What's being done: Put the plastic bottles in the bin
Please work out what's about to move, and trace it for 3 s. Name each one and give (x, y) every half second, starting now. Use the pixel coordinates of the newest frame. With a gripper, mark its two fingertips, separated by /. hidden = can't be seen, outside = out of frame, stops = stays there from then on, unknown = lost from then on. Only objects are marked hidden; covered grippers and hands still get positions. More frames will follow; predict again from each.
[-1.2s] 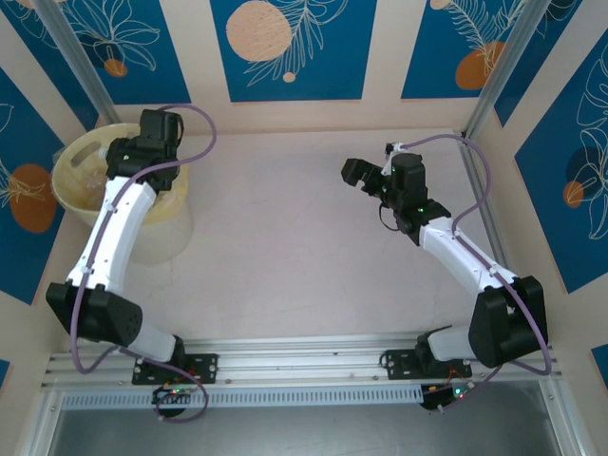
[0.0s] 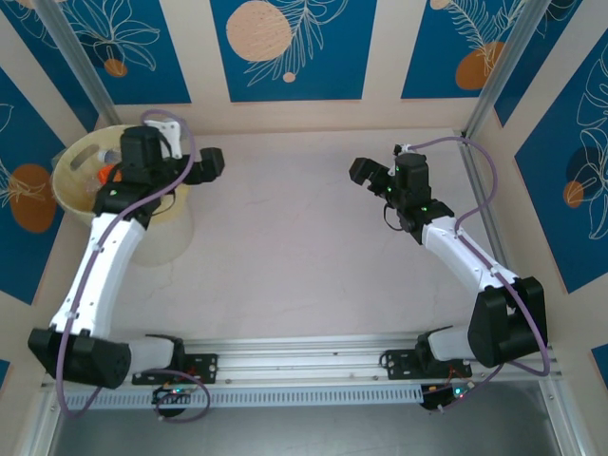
pale yellow plastic bin: (123, 194) (110, 193) (100, 194) stops
plastic bottle with orange label: (113, 180) (103, 183) (96, 184) stops
clear plastic bottle with white cap: (128, 164) (116, 165) (109, 165) stops
robot's left gripper: (181, 156)/(216, 152) (188, 180)/(220, 173) (175, 210)/(209, 207) (174, 180)/(209, 184) (203, 207)/(235, 220) (205, 220)/(235, 230) (184, 215)/(217, 218)
robot's right gripper: (361, 162)/(388, 176) (372, 162)/(399, 178) (413, 195)/(443, 210) (416, 195)/(444, 209) (393, 206)/(421, 211) (382, 212)/(411, 212) (384, 211)/(413, 212)

